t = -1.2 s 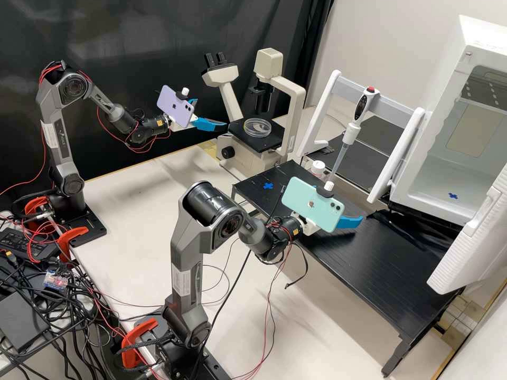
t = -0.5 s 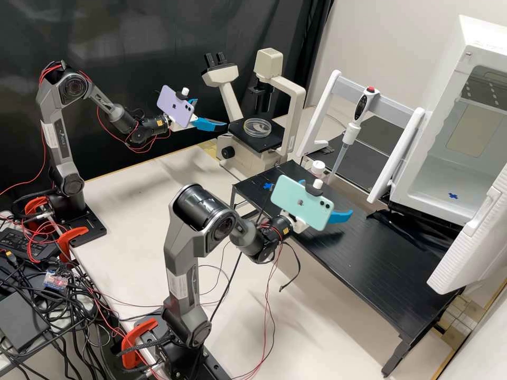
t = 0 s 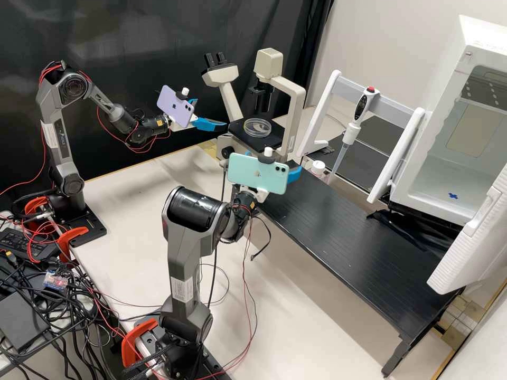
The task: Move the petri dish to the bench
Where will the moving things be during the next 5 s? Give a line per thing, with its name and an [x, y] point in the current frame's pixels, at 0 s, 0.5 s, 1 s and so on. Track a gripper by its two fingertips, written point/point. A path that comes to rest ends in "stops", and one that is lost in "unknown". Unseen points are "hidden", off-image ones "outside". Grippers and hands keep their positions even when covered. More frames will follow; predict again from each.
robot's right gripper: [299, 166]/[249, 151] [274, 129]/[223, 126] [281, 113]/[232, 113] [281, 120]/[234, 117] [283, 133]/[238, 123] [280, 138]/[235, 128] [264, 136]/[244, 131] [264, 135]/[243, 130] [264, 136]/[243, 131] [264, 137]/[244, 132] [254, 134]/[232, 130]

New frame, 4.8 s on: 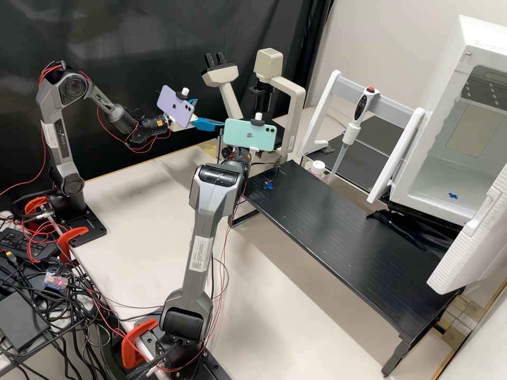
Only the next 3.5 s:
clear petri dish: hidden hidden hidden [251, 173] [273, 186] [282, 186] stops
robot's right gripper: [261, 138]/[240, 133] [250, 140]/[227, 137] [259, 158]/[234, 153] [264, 178]/[240, 171] [285, 191]/[262, 181] [304, 199]/[256, 176] [303, 195]/[255, 172] [320, 185]/[265, 150]

